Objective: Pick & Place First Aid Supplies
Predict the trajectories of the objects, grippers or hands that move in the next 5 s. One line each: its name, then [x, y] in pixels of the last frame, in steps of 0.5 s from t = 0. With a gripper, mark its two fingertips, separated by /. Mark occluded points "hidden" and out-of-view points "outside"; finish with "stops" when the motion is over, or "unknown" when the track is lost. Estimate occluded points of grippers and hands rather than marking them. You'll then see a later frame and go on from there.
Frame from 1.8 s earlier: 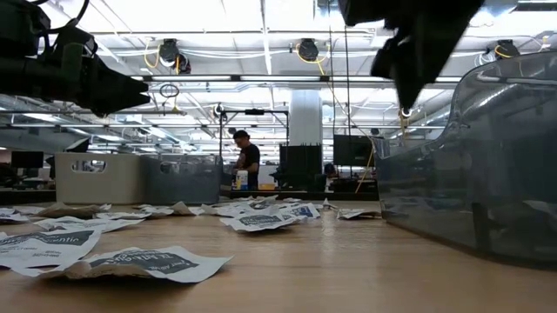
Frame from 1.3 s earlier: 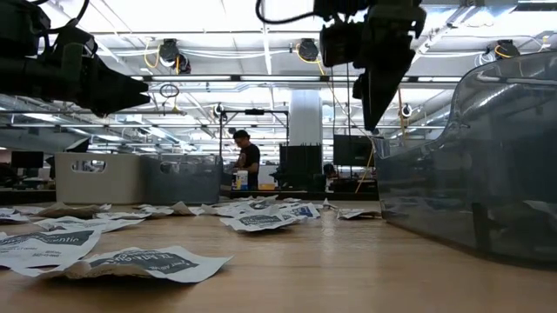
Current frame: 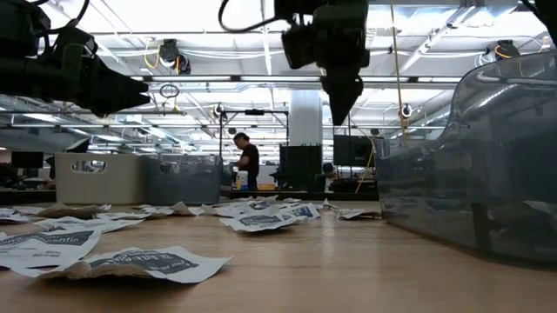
small white first aid packet: [359, 214] [359, 214] [358, 212] [355, 208] [350, 177] [352, 126] [400, 107] [465, 109] [491, 154] [497, 185] [500, 194]
robot's right gripper: [340, 115]/[341, 125] [345, 173]/[345, 176] [360, 217]/[357, 212] [361, 218]/[360, 217] [355, 186]/[355, 186] [348, 124]/[348, 124] [394, 118]/[394, 118] [490, 98]/[489, 99] [481, 151]/[481, 151] [498, 183]/[488, 184] [502, 168]/[472, 173]

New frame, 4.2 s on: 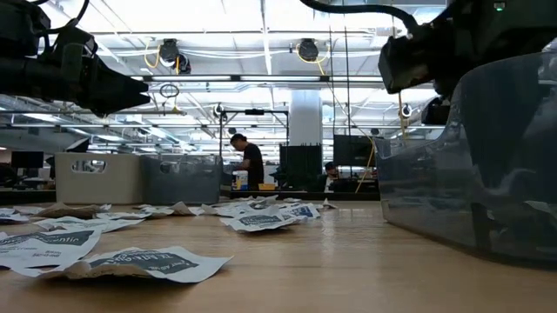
small white first aid packet: [496, 179] [498, 188] [500, 194] stops
white packet with blue label: [300, 204] [300, 204] [300, 204] [300, 204] [300, 204] [300, 204] [300, 204] [300, 204] [300, 204] [301, 197] [323, 162]
robot's right gripper: [484, 179]/[484, 179] [506, 182]/[482, 185] [487, 145]/[460, 153] [476, 111]/[448, 125] [405, 131]/[395, 138] [378, 136]/[373, 141] [319, 124]/[319, 128] [310, 165]/[310, 165] [312, 203]/[313, 199] [314, 208]/[314, 206] [325, 176]/[325, 176]

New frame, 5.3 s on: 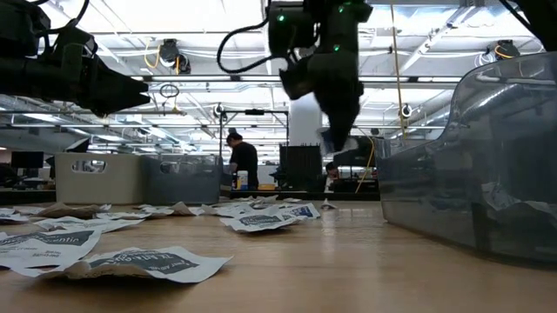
white packet with blue label: [337, 142] [350, 118] [409, 70] [453, 61] [478, 120] [503, 179] [508, 195] [507, 200] stops
robot's right gripper: [342, 150]/[342, 150] [355, 128]/[355, 128] [410, 98]/[410, 98] [470, 83]/[470, 84] [492, 184]/[492, 184] [519, 195]/[494, 192] [499, 144]/[464, 148] [446, 103]/[426, 111] [391, 93]/[383, 103] [341, 107]/[338, 114] [319, 110]/[318, 116]

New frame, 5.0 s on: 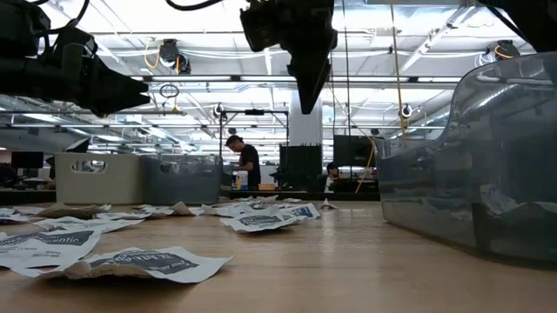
white packet with blue label: [298, 211] [298, 211] [298, 212] [296, 211] [301, 172] [335, 130] [376, 90] [415, 115] [453, 156] [492, 197] [499, 201]
robot's right gripper: [319, 110]/[318, 116] [312, 168]/[311, 168] [321, 212]/[316, 204] [322, 225]/[317, 218] [327, 193]/[327, 193] [346, 126]/[346, 126] [377, 106]/[377, 106] [500, 96]/[500, 96] [511, 103]/[511, 103] [506, 179]/[503, 179] [517, 166]/[478, 174]

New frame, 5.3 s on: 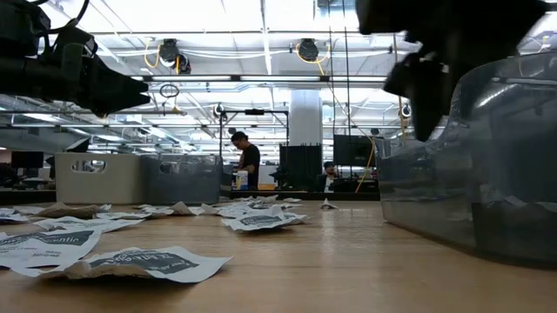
robot's left gripper: [151, 98]/[149, 87] [151, 98]/[149, 87] [150, 97]/[150, 87] [151, 99]/[148, 70] [152, 97]/[154, 76] [185, 98]/[192, 83] [220, 106]/[236, 92] [228, 154]/[243, 148] [231, 204]/[249, 204] [232, 208]/[240, 209] [233, 211]/[233, 211]
robot's right gripper: [459, 126]/[429, 142] [310, 18]/[306, 54] outside outside/[247, 18] outside outside outside outside outside outside outside

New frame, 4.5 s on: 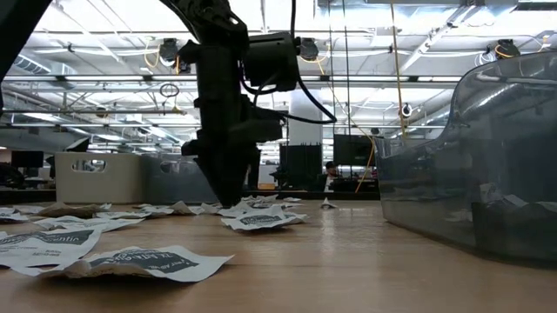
white printed wipe packet: [235, 210] [234, 210] [240, 127] [239, 63] hidden hidden hidden hidden [442, 94] [468, 130] [487, 192]
robot's left gripper: [232, 208]/[240, 209] [233, 211]/[233, 211] [247, 122]/[247, 122] [249, 19]/[249, 19] outside outside outside outside [285, 34]/outside [269, 68]/[273, 41] [260, 107]/[264, 83]
robot's right gripper: outside outside outside outside outside outside outside outside [410, 58]/[409, 58] [452, 127]/[452, 127] [460, 104]/[448, 125]

